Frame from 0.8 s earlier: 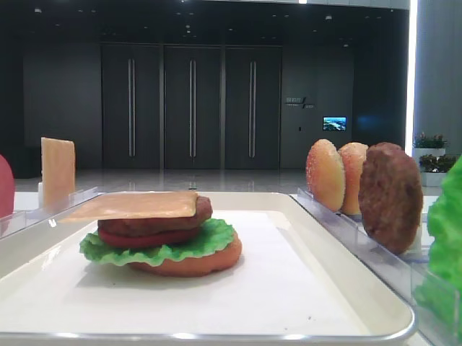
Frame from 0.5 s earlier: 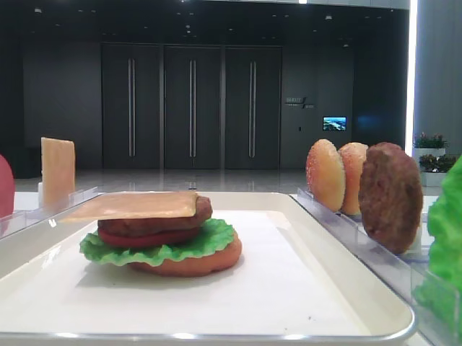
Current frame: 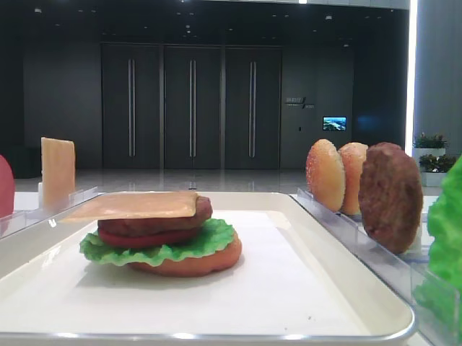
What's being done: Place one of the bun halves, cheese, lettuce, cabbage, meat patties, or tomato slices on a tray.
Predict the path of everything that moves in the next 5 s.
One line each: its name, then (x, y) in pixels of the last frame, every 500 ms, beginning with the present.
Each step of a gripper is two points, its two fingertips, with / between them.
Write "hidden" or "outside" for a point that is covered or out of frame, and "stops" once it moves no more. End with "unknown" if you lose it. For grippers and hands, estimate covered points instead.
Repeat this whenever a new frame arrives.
sesame bun top: (326, 175) (326, 175) (326, 175) (326, 175) (326, 175) (326, 175) (326, 175) (326, 175) (327, 173) (310, 99) (269, 127)
black robot gripper: outside outside outside outside outside (384, 100)/(412, 102) (307, 106)/(342, 110) (300, 142)/(337, 145) (315, 161)/(334, 161) (295, 79)/(318, 80) (247, 92)/(285, 92)

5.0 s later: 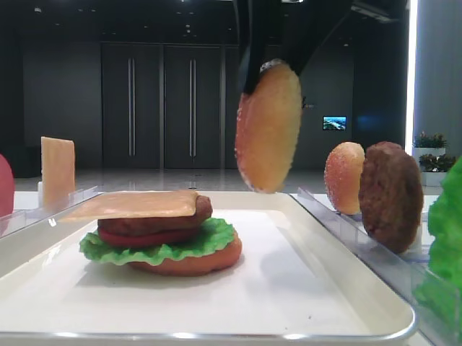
sesame bun top: (269, 127) (182, 92) (128, 108) (125, 158) (138, 180) (142, 185) stops
black robot gripper: (247, 92)/(285, 92) (176, 52)/(208, 70) (132, 67)/(161, 93) (129, 118)/(160, 141) (154, 125)/(198, 159) (248, 109)/(294, 128) (315, 97)/(360, 100) outside outside outside outside

